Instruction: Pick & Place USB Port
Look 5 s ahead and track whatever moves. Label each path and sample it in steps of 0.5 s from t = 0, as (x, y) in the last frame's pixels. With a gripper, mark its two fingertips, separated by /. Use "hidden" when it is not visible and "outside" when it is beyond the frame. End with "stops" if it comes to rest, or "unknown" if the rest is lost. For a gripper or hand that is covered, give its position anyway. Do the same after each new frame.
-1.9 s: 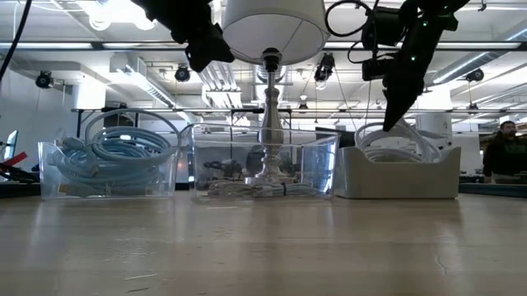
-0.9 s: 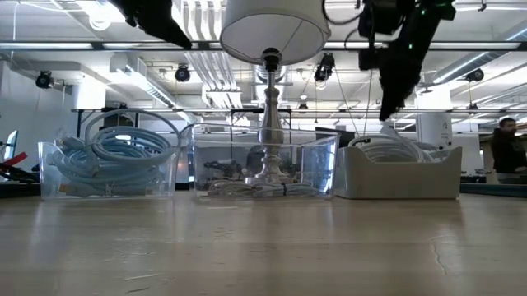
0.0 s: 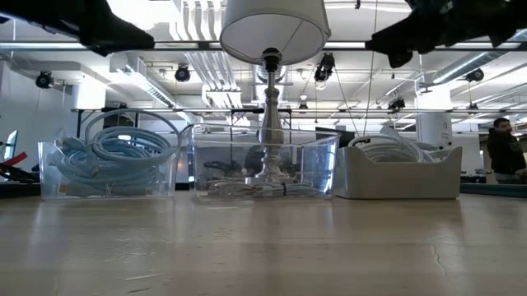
robot's left gripper: (153, 41)/(153, 38) (132, 49)/(125, 44) (125, 56)/(116, 51) (125, 67)/(117, 64) (126, 70)/(119, 67) stops
robot's right gripper: (370, 39)/(365, 44) (386, 50)/(381, 55) (398, 66)/(392, 70) (405, 72)/(399, 77) (397, 105)/(396, 109) (400, 115)/(399, 117) stops

